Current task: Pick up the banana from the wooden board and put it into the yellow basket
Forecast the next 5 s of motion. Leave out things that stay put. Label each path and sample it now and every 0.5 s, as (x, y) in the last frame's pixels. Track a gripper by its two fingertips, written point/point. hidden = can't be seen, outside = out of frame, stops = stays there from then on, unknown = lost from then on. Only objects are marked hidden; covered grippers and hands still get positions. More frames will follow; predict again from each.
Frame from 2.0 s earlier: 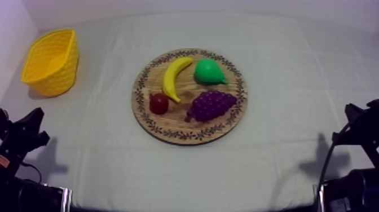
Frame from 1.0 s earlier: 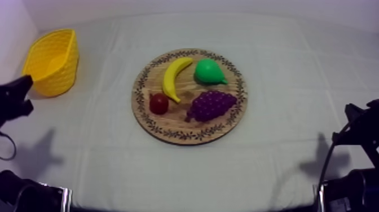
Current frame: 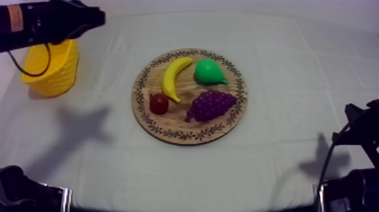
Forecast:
robot's left gripper: (102, 22)/(104, 22) (134, 26)/(139, 26) (159, 32)/(166, 34) (154, 40)/(184, 47) (146, 47)/(185, 53) (152, 60)/(188, 66) (157, 68)/(191, 74) (158, 73)/(189, 78) (160, 76)/(187, 81) (162, 78)/(185, 82) (167, 77)/(181, 79)

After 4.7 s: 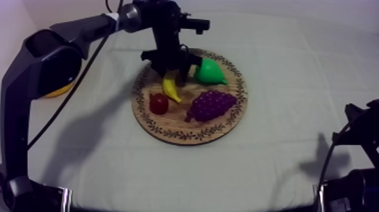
yellow banana: (172, 78) (176, 76) (167, 58) (118, 33) (68, 25) (48, 35) (45, 49) (41, 61) (40, 65) stops
robot's left gripper: (164, 78)/(185, 82) (168, 76)/(181, 78) (161, 60)/(176, 61) (108, 34)/(124, 32) (55, 27)/(68, 24) (41, 39)/(54, 36) (37, 49)/(50, 45) (20, 44)/(47, 35) outside/(14, 18) outside (31, 111)/(31, 111)

